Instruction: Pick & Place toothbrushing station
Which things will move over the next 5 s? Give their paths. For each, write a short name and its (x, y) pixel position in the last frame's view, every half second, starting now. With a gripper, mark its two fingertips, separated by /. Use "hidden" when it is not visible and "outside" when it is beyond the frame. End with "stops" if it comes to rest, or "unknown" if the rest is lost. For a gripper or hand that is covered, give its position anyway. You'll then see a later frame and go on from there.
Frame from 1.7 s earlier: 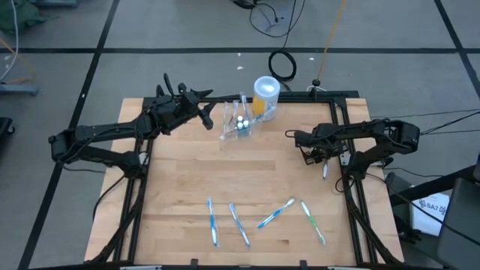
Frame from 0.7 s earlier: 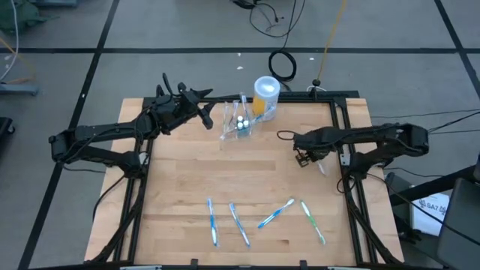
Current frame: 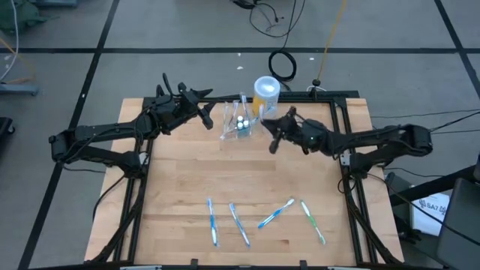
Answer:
blue and white toothbrush: (262, 119) (258, 116) (256, 115) (255, 118) (254, 119) stops
robot's left gripper: (213, 90)/(219, 98) (213, 91)/(219, 99) (213, 92)/(219, 100) (213, 92)/(219, 100) (213, 95)/(219, 103) (216, 106)/(221, 114) (224, 142)/(225, 151) (219, 176)/(220, 184) (207, 213)/(213, 217) (207, 212)/(214, 214) (209, 202)/(216, 205)
robot's right gripper: (262, 121)/(262, 120) (255, 111)/(255, 110) (255, 116)/(256, 115) (255, 119)/(256, 117) (255, 115)/(259, 110) (259, 108)/(264, 103) (262, 101)/(267, 96) (265, 98)/(270, 93) (262, 102)/(266, 97) (259, 108)/(263, 102) (259, 108)/(263, 102)

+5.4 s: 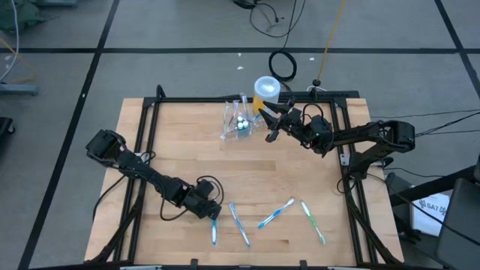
blue and white toothbrush: (215, 221) (209, 214) (210, 199) (216, 167) (222, 134) (228, 113) (233, 110) (232, 115) (229, 118) stops
robot's left gripper: (208, 203)/(214, 207) (212, 200)/(212, 201) (214, 195)/(214, 195) (220, 154)/(220, 154) (230, 125)/(231, 125) (227, 101)/(227, 101) (233, 102)/(233, 102) (234, 110)/(234, 110) (228, 114)/(228, 115) (227, 116)/(228, 118) (225, 113)/(228, 118)
robot's right gripper: (259, 108)/(263, 102) (259, 108)/(263, 102) (259, 108)/(263, 102) (259, 109)/(263, 103) (256, 113)/(259, 107) (253, 119)/(257, 114) stops

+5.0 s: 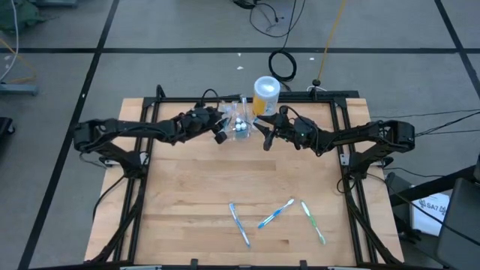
green and white toothbrush: (313, 222) (313, 222) (313, 222) (313, 222) (313, 222) (313, 222) (315, 220) (317, 210) (305, 181) (280, 148) (260, 137)
robot's left gripper: (225, 113)/(228, 118) (219, 115)/(222, 121) (217, 123)/(220, 129) (218, 122)/(221, 127) (219, 119)/(222, 125) (220, 119)/(223, 125) (220, 120)/(223, 126) (220, 121)/(223, 127) (222, 122)/(224, 127) (226, 133)/(227, 139) (227, 137)/(228, 144)
robot's right gripper: (253, 123)/(257, 117) (253, 132)/(255, 126) (266, 159)/(268, 152) (276, 191)/(275, 184) (278, 205)/(278, 197) (309, 231)/(314, 227) (315, 226)/(321, 222) (318, 216)/(318, 216) (310, 174)/(310, 174) (274, 146)/(274, 146) (263, 133)/(263, 133)

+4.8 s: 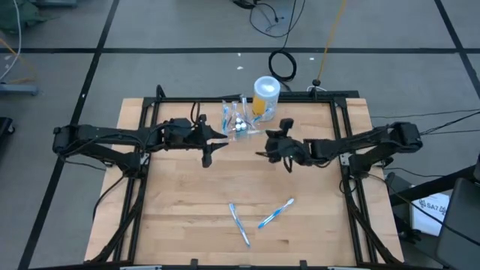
green and white toothbrush: (268, 132) (248, 145) (246, 145) (243, 145) (241, 146) (239, 147) (239, 145) (241, 142) (243, 139) stops
robot's left gripper: (227, 137)/(228, 143) (227, 138)/(229, 143) (234, 154)/(235, 158) (234, 154)/(236, 158) (235, 156)/(235, 156) (234, 149)/(234, 149) (234, 148)/(234, 148) stops
robot's right gripper: (266, 131)/(266, 131) (253, 142)/(253, 142) (244, 148)/(244, 148) (243, 145)/(243, 145) (243, 145)/(243, 145) (243, 144)/(243, 143) (242, 146)/(244, 141) (250, 145)/(254, 137) (244, 140)/(247, 133) (241, 143)/(243, 136) (242, 140)/(242, 139)

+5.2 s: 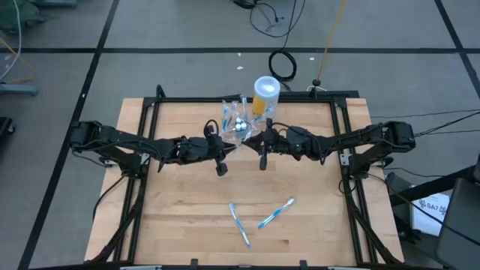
green and white toothbrush: (245, 137) (246, 136) (255, 126) (259, 118) (255, 114) (256, 118) stops
robot's left gripper: (235, 145)/(236, 147) (234, 144)/(236, 149) (232, 146)/(234, 150) (230, 147)/(233, 151) (229, 148)/(231, 152) (229, 148)/(231, 152) (230, 147)/(233, 151) (233, 146)/(235, 150) (235, 164)/(236, 169) (232, 190)/(230, 195) (231, 200)/(230, 205)
robot's right gripper: (242, 140)/(242, 139) (243, 140)/(243, 139) (257, 127)/(257, 126) (260, 115)/(261, 114) (255, 113)/(255, 112) (257, 114)/(258, 113) (260, 119)/(260, 118) (258, 124)/(261, 120) (257, 131)/(261, 124) (255, 136)/(259, 129) (255, 139)/(258, 132)

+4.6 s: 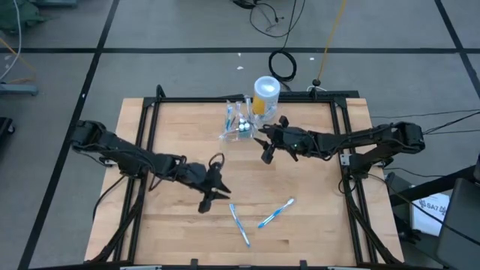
blue and white toothbrush: (239, 224) (239, 224) (238, 224) (238, 224) (238, 224) (237, 221) (236, 210) (236, 195) (236, 178) (240, 172) (244, 165)
robot's left gripper: (231, 193)/(229, 198) (231, 201)/(231, 206) (234, 199)/(234, 203) (233, 213)/(231, 218) (236, 213)/(233, 218) (234, 214)/(231, 218) (231, 208)/(231, 208) (229, 195)/(229, 195) (232, 174)/(231, 174) (240, 161)/(240, 161) (245, 161)/(244, 161)
robot's right gripper: (254, 137)/(258, 130) (255, 141)/(259, 134) (256, 153)/(259, 146) (255, 151)/(258, 144) (255, 151)/(258, 144) (255, 151)/(258, 144) (253, 152)/(256, 144) (252, 166)/(252, 158) (246, 170)/(246, 162) (245, 175)/(243, 168) (245, 173)/(244, 169)

